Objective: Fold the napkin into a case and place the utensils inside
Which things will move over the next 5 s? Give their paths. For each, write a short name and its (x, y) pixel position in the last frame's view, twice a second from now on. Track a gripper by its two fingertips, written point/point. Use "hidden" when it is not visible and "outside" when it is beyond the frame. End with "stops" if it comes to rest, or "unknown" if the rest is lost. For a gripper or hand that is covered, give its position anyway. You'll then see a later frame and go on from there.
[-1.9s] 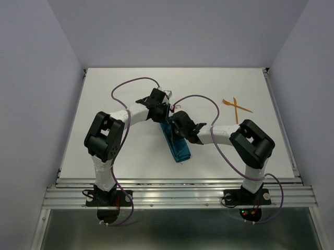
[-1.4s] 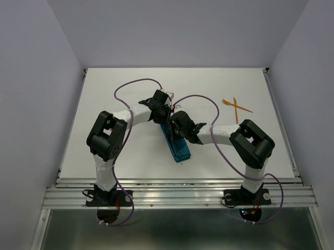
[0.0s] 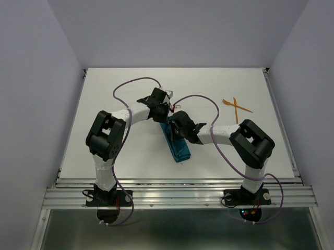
robot's left gripper: (167, 123)/(167, 123) (168, 123)/(168, 123) (168, 123)/(168, 123) (167, 123)/(167, 123) (168, 125)/(168, 125) (164, 118)/(165, 118) (159, 132)/(159, 132) (164, 137)/(164, 137) (164, 140)/(164, 140) (167, 141)/(167, 141) (168, 141)/(168, 141)
robot's right gripper: (170, 134)/(170, 134) (170, 132)/(170, 132) (169, 131)/(169, 131) (166, 131)/(168, 130) (167, 131)/(172, 130) (172, 133)/(175, 132) (171, 139)/(178, 137) (169, 143)/(174, 141) (172, 143)/(172, 143) (172, 141)/(172, 141) (171, 140)/(171, 140)

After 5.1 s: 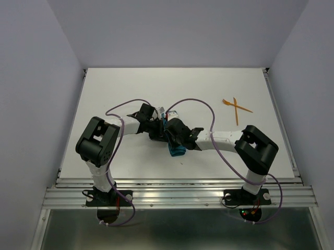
robot's left gripper: (168, 141)/(168, 141) (165, 141)/(165, 141) (167, 131)/(167, 131) (170, 131)/(170, 131) (170, 132)/(170, 132) (170, 132)/(170, 132) (170, 132)/(170, 132) (171, 132)/(171, 132) (171, 132)/(171, 132) (169, 132)/(169, 132) (166, 129)/(166, 129)
robot's right gripper: (170, 140)/(171, 139) (166, 137)/(173, 134) (179, 135)/(179, 135) (175, 143)/(175, 143) (174, 145)/(174, 145) (173, 143)/(173, 143) (172, 148)/(172, 148) (173, 143)/(173, 143) (173, 149)/(173, 149) (179, 142)/(179, 142) (181, 143)/(181, 143)

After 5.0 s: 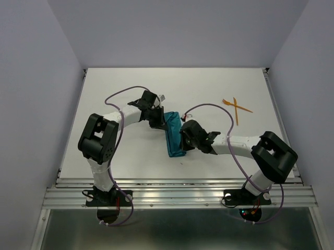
robot's left gripper: (167, 129)/(167, 129) (163, 132)/(163, 132) (162, 132)/(162, 132) (162, 123)/(162, 123) (164, 123)/(164, 123) (164, 123)/(164, 123) (163, 123)/(163, 123) (162, 123)/(162, 123) (159, 123)/(159, 123) (163, 110)/(163, 110) (163, 114)/(163, 114)
robot's right gripper: (180, 144)/(180, 144) (176, 130)/(176, 130) (176, 124)/(176, 124) (175, 121)/(175, 121) (172, 122)/(172, 122) (168, 123)/(168, 123) (170, 122)/(170, 122) (173, 122)/(173, 122) (174, 121)/(174, 121) (171, 116)/(171, 116) (169, 116)/(169, 116)

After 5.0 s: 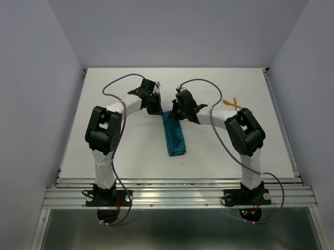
teal folded napkin: (174, 133) (174, 133) (174, 133) (174, 133) (174, 133) (173, 133) (172, 133) (171, 132) (165, 134) (147, 138) (134, 143)
robot's left gripper: (163, 114)/(163, 114) (163, 117)/(163, 117) (165, 118)/(165, 118) (166, 119)/(166, 119) (158, 108)/(158, 108) (143, 111)/(143, 111) (144, 112)/(144, 112) (144, 114)/(144, 114) (142, 115)/(142, 115) (123, 108)/(123, 108) (119, 110)/(119, 110)
robot's right gripper: (171, 115)/(171, 115) (173, 116)/(173, 116) (169, 116)/(169, 116) (170, 117)/(170, 117) (164, 124)/(173, 122) (164, 133)/(173, 129) (163, 134)/(170, 130) (165, 132)/(168, 130) (163, 132)/(163, 132) (143, 136)/(143, 136) (125, 140)/(125, 140)

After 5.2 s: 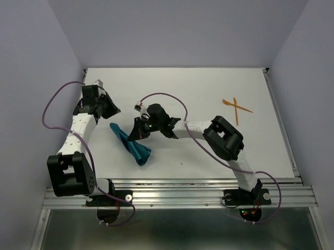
teal folded napkin: (132, 144) (137, 143) (142, 141) (143, 140) (143, 139) (145, 138) (148, 135) (151, 132) stops
robot's left gripper: (119, 111)/(119, 111) (120, 111)/(120, 111) (121, 119)/(121, 119) (129, 124)/(129, 124) (131, 128)/(131, 128) (131, 128)/(131, 128) (132, 124)/(132, 124) (128, 124)/(128, 124) (128, 124)/(128, 124) (123, 111)/(123, 111) (132, 112)/(132, 112)
robot's right gripper: (128, 140)/(128, 140) (136, 139)/(136, 138) (144, 137)/(147, 137) (152, 132)/(155, 131) (151, 152)/(151, 152) (159, 147)/(159, 147) (167, 136)/(167, 136) (162, 142)/(162, 142) (169, 135)/(170, 135) (220, 103)/(232, 107) (229, 111)/(240, 116)

